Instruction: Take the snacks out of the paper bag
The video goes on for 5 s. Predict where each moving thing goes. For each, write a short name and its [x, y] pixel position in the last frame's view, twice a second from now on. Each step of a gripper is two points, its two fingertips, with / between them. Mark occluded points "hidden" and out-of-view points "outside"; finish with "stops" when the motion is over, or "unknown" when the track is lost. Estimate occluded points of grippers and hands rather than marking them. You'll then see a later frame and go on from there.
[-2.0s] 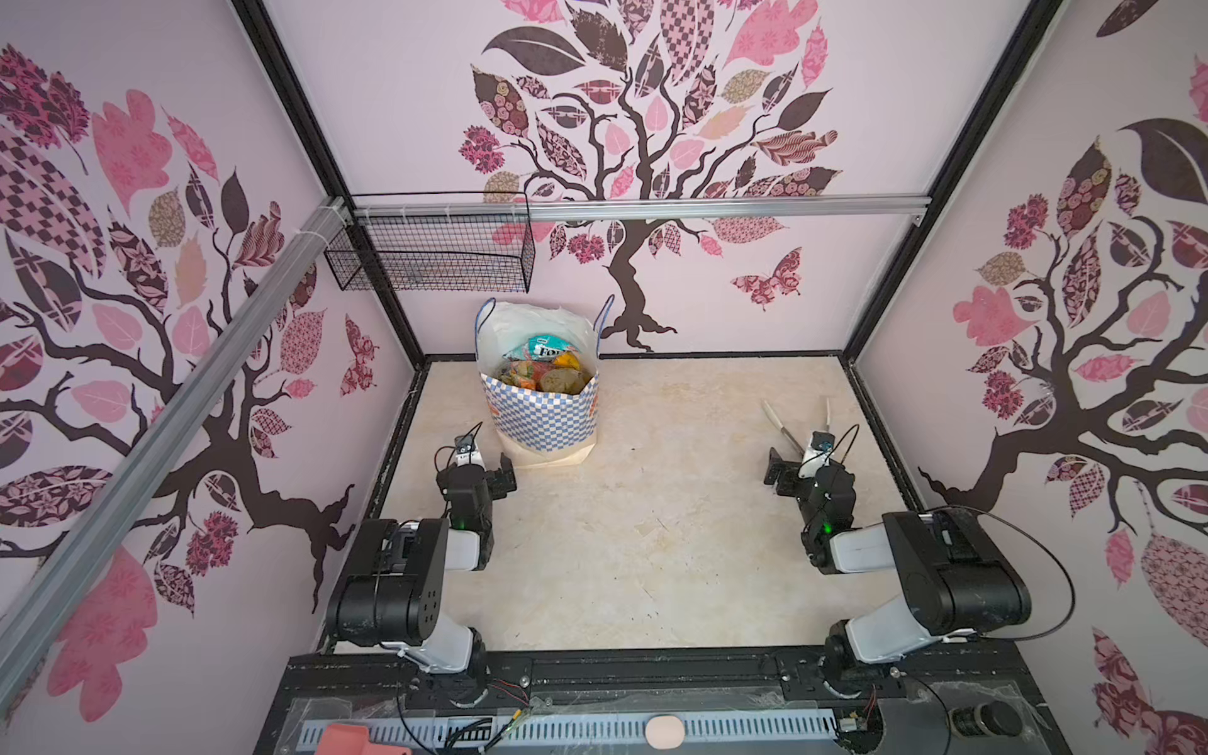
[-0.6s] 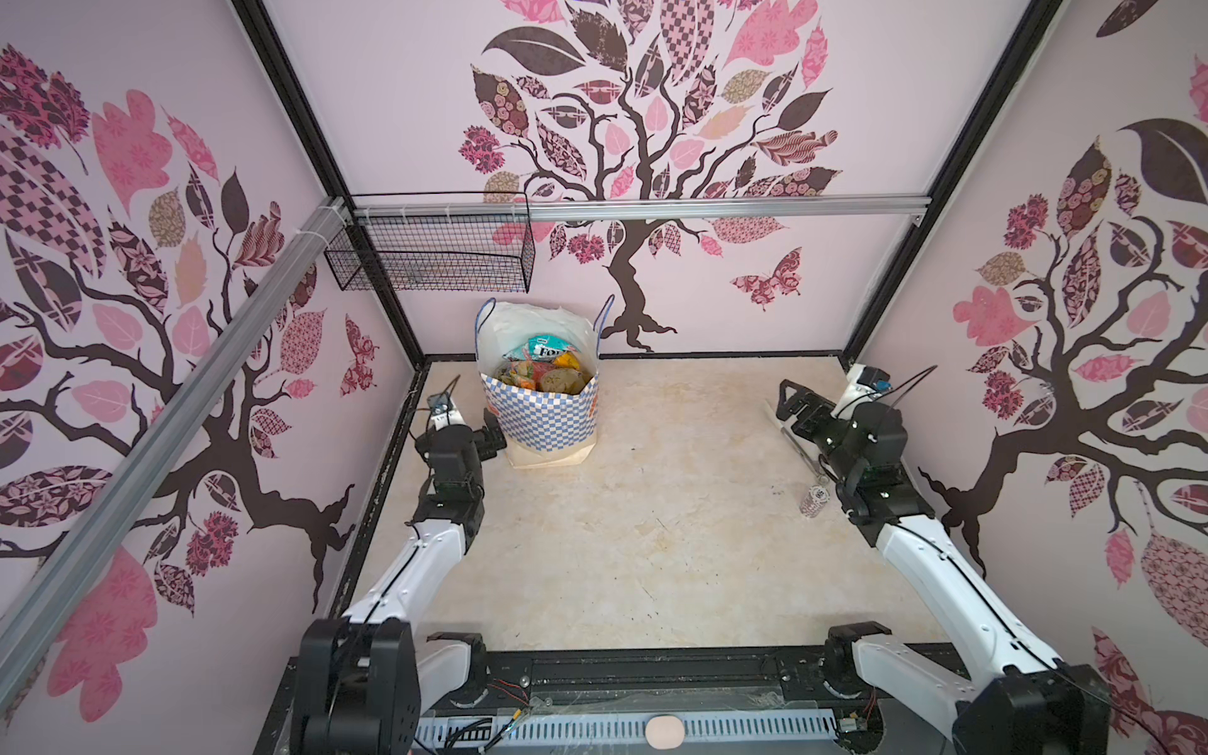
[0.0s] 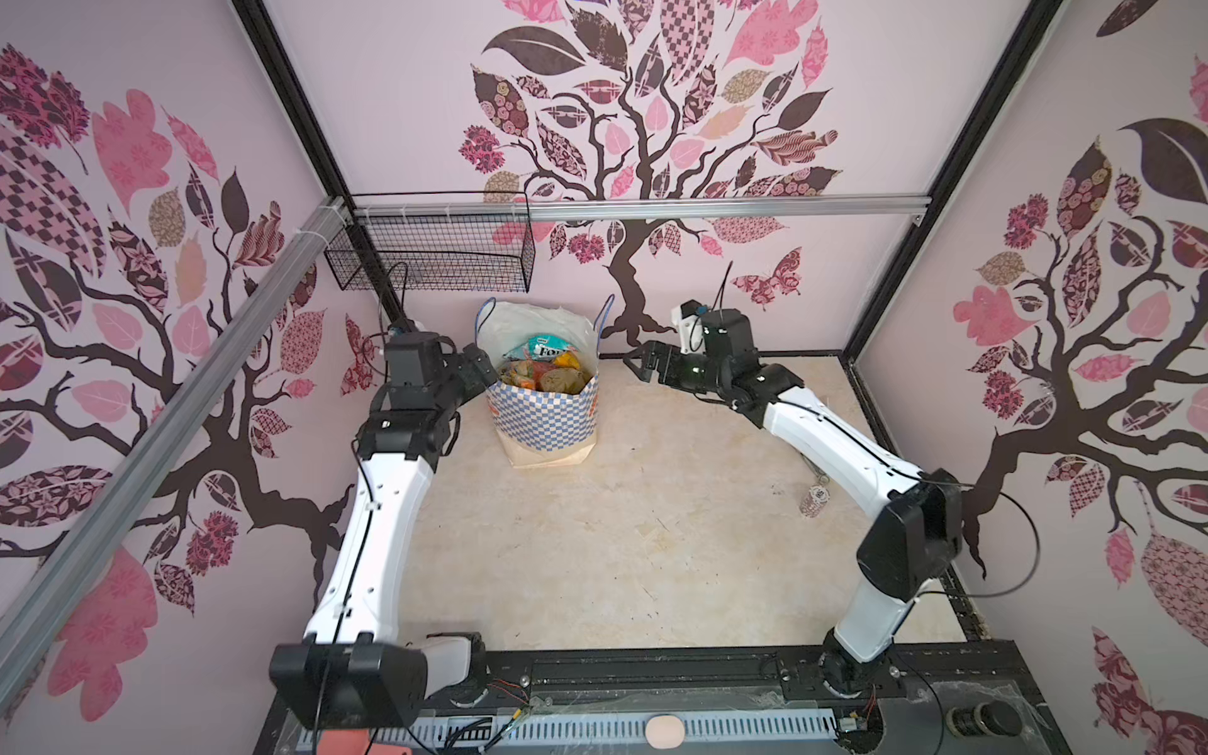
checkered paper bag: [540, 385] [540, 385] [549, 387] [589, 413] [621, 434] stops
teal snack packet: [540, 351] [540, 351] [544, 351] [582, 376] [613, 396] [611, 396] [611, 396] [611, 396] [608, 396] [607, 392] [602, 381]
large gold snack pouch: [549, 379] [549, 379] [555, 379] [595, 409] [627, 432] stops
orange snack packet: [564, 366] [564, 366] [568, 368] [607, 394] [638, 415] stops
robot's left gripper: [445, 381]/[486, 355] [464, 381]/[497, 362] [495, 372]/[496, 371] [539, 396]/[540, 395] [563, 429]/[576, 423] [512, 414]/[546, 411] [526, 404]/[576, 415] [540, 418]/[585, 432] stops
robot's right gripper: [627, 357]/[660, 367] [586, 347]/[615, 355] [604, 358]/[605, 358] [648, 377]/[650, 377] [680, 414]/[705, 419] [692, 362]/[731, 365] [624, 367]/[655, 360] [606, 381]/[636, 375] [601, 389]/[632, 385] [612, 387]/[614, 387] [612, 372]/[613, 372]

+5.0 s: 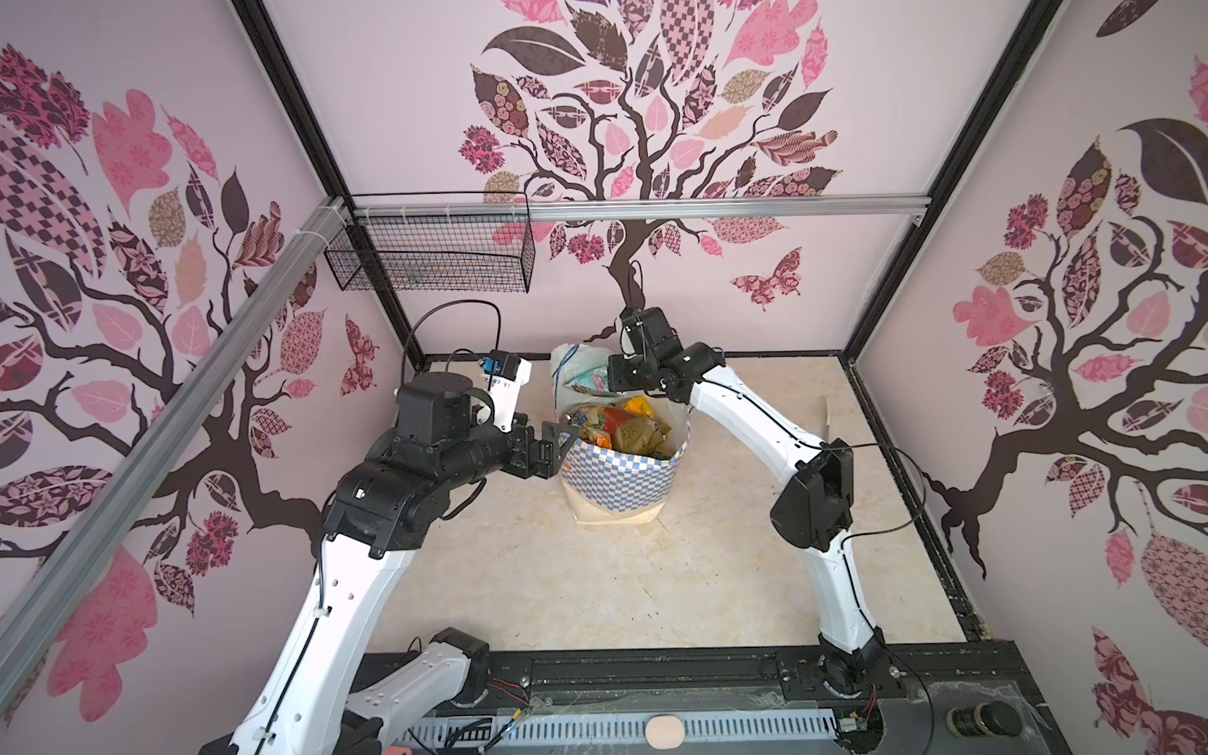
teal snack packet: [602, 381] [598, 351] [600, 311] [714, 277] [753, 357] [725, 413] [725, 451] [733, 452] stops
robot's left gripper: [532, 420]/[579, 434] [528, 419]/[577, 433] [558, 408]/[600, 426] [640, 444]/[680, 491] [627, 421]/[672, 465] [628, 429]/[670, 469] [622, 428]/[667, 469] [624, 430]/[671, 467] [579, 434]/[635, 456] [539, 441]/[595, 461] [541, 453]/[595, 476]
robot's right gripper: [612, 372]/[613, 372] [611, 340]/[613, 340] [623, 300]/[625, 300] [731, 256]/[733, 256] [778, 348]/[780, 349] [742, 404]/[743, 404] [726, 454]/[739, 460] [735, 425]/[768, 444] [718, 339]/[746, 344] [613, 371]/[655, 370] [595, 411]/[637, 404]

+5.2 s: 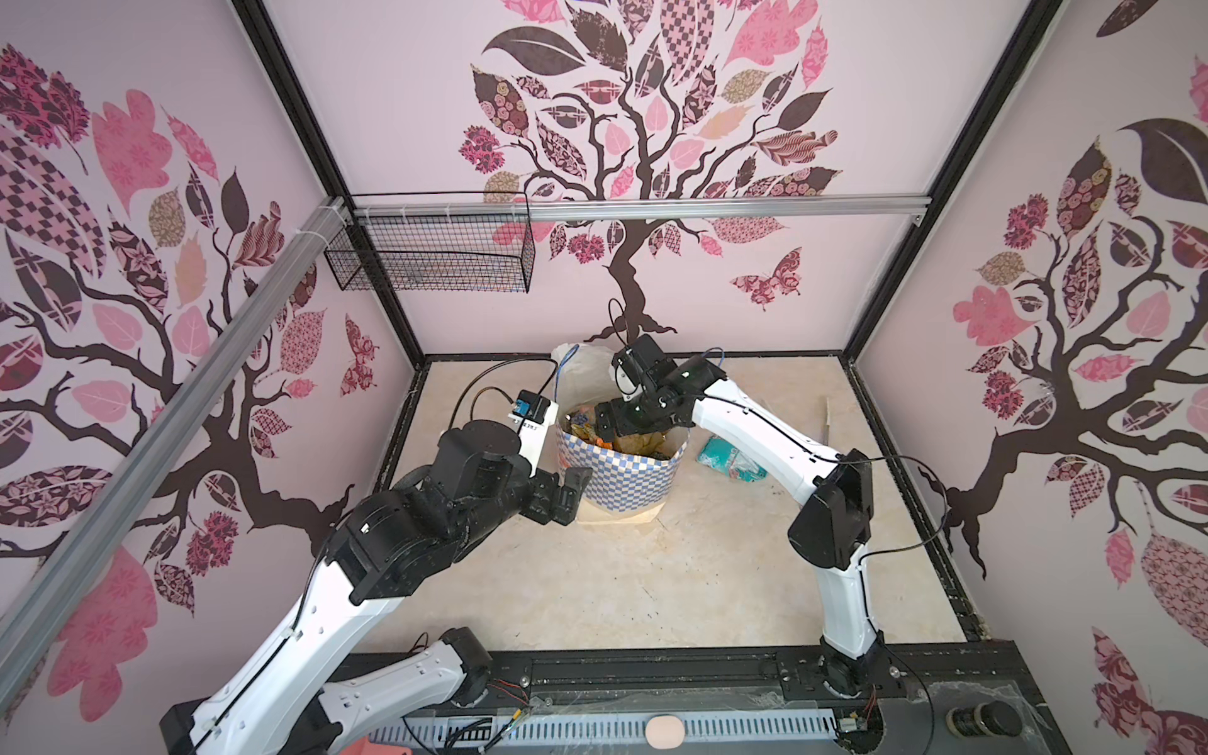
large gold snack pouch: [627, 434] [625, 436] [622, 435] [621, 433] [619, 428] [615, 419] [613, 404] [614, 386] [637, 346] [718, 310] [798, 325]
robot's left gripper: [538, 451]/[593, 474] [539, 448]/[593, 472] [534, 449]/[589, 474] [533, 451]/[587, 475] [533, 452]/[588, 477] [533, 452]/[588, 477] [530, 452]/[585, 477] [532, 450]/[587, 476] [543, 452]/[595, 484] [579, 462]/[620, 506] [602, 475]/[639, 526]
robot's right gripper: [597, 430]/[639, 422] [594, 436]/[635, 428] [606, 433]/[621, 430] [609, 427]/[610, 427] [610, 409]/[612, 409] [611, 398]/[613, 398] [611, 384]/[612, 384] [616, 357]/[618, 357] [647, 316]/[649, 316] [737, 280]/[739, 280] [862, 297]/[864, 298]

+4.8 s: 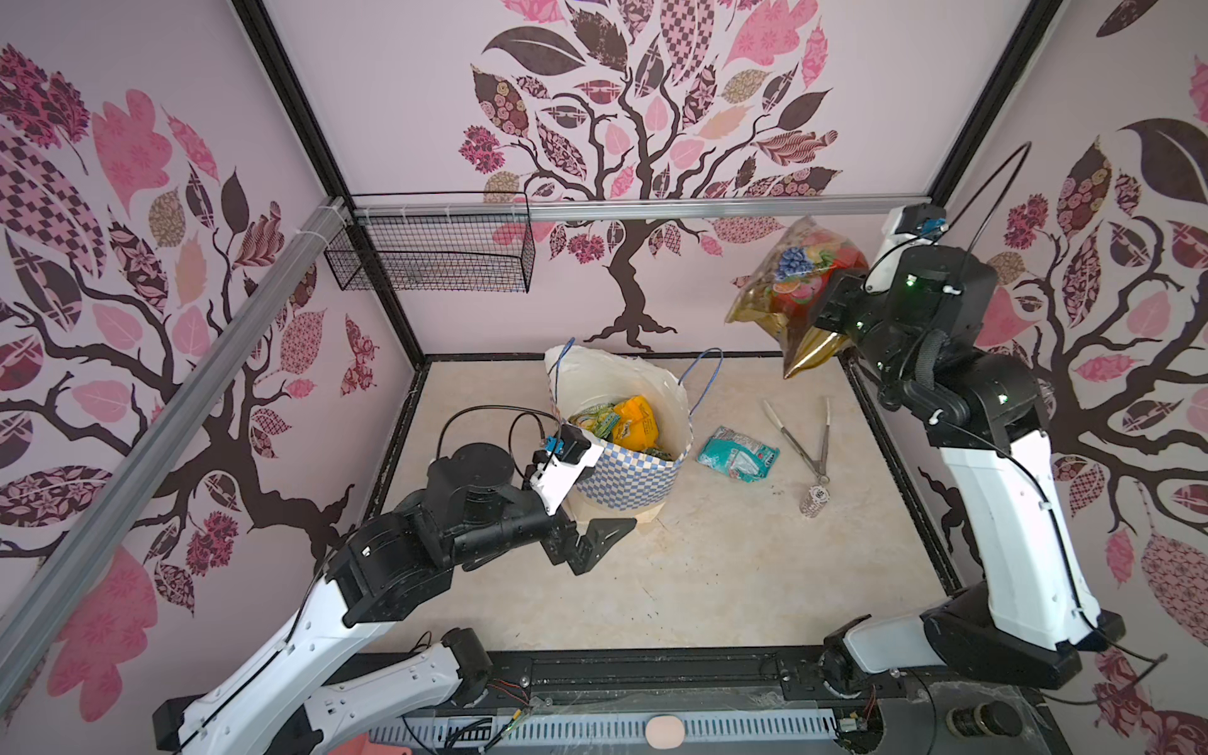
large gold snack pouch: [797, 294] [797, 373] [746, 465] [724, 510] [719, 519] stops
robot's left gripper: [599, 473]/[637, 525] [599, 472]/[637, 523] [589, 465]/[631, 514] [596, 462]/[638, 511] [596, 463]/[638, 512] [588, 458]/[632, 505] [553, 443]/[606, 479] [530, 450]/[587, 478] stops
robot's right gripper: [831, 272]/[834, 273] [826, 349]/[828, 350] [765, 441]/[766, 442] [736, 490]/[737, 490] [722, 471]/[755, 491] [724, 398]/[757, 415] [645, 348]/[685, 347] [594, 388]/[633, 382] [587, 418]/[624, 413] [583, 444]/[618, 440] [587, 449]/[608, 447]

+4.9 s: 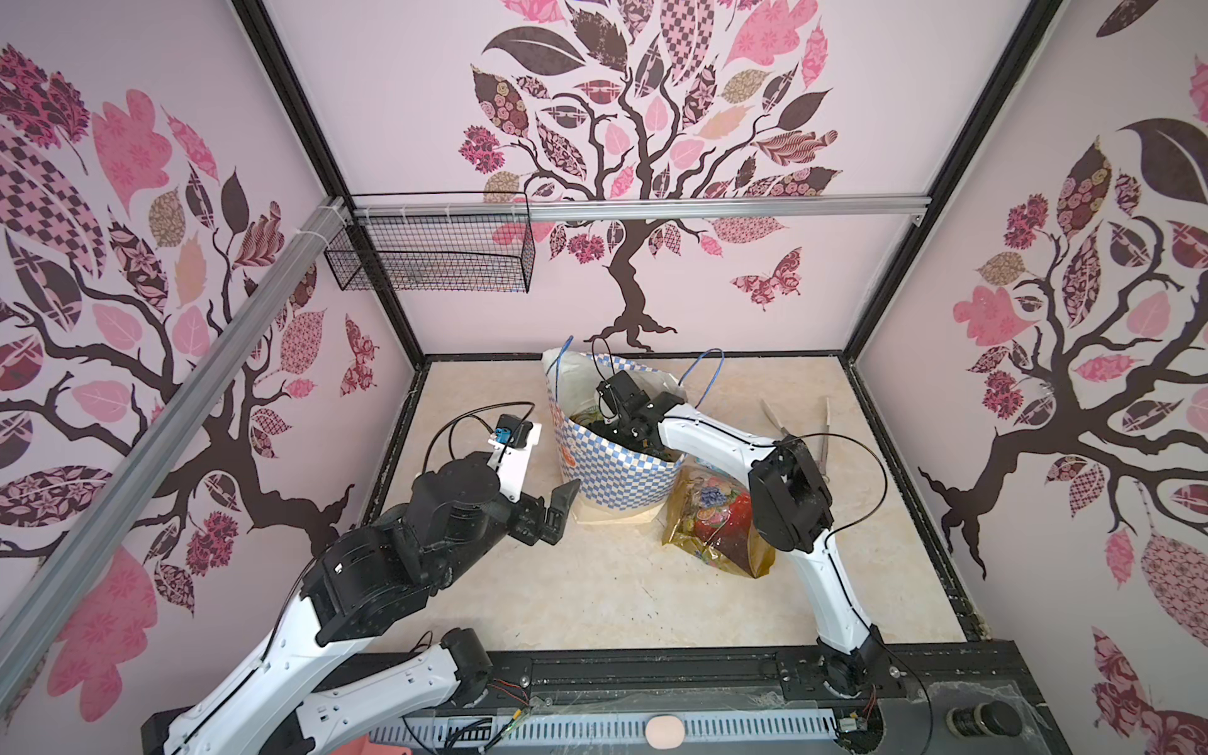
robot's right gripper: [584, 448]/[610, 445] [598, 450]/[600, 450] [600, 432]/[601, 432] [605, 401]/[606, 401] [590, 392]/[621, 390] [582, 430]/[622, 427] [570, 436]/[609, 432] [576, 444]/[596, 442] [589, 444]/[593, 443] [595, 437]/[599, 437] [597, 421]/[602, 420]

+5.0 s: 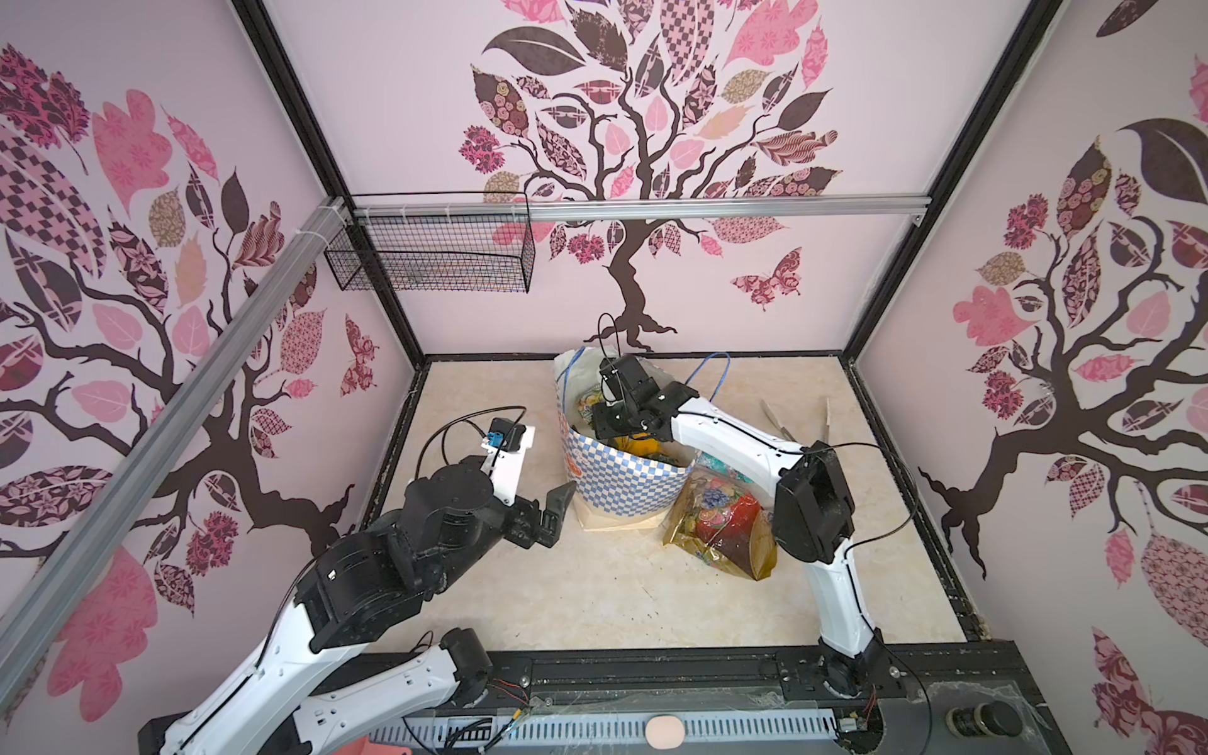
green and yellow snack packet: [595, 400] [593, 368] [602, 364] [670, 339] [788, 355] [798, 395] [756, 400] [733, 395] [736, 386] stops
robot's left gripper: [522, 461]/[579, 487] [522, 461]/[579, 487] [521, 461]/[577, 487] [504, 467]/[562, 492] [569, 487]/[610, 530] [600, 483]/[639, 529] [595, 467]/[638, 510] [589, 439]/[636, 473] [609, 385]/[658, 408] [627, 375]/[667, 388] [623, 426]/[659, 439]
robot's right gripper: [597, 421]/[602, 420] [594, 390]/[599, 389] [603, 386]/[607, 385] [653, 355]/[658, 354] [789, 376]/[795, 377] [772, 408]/[776, 410] [730, 405]/[733, 408] [744, 391]/[771, 417] [800, 389]/[827, 406] [794, 447]/[826, 457] [747, 415]/[775, 428]

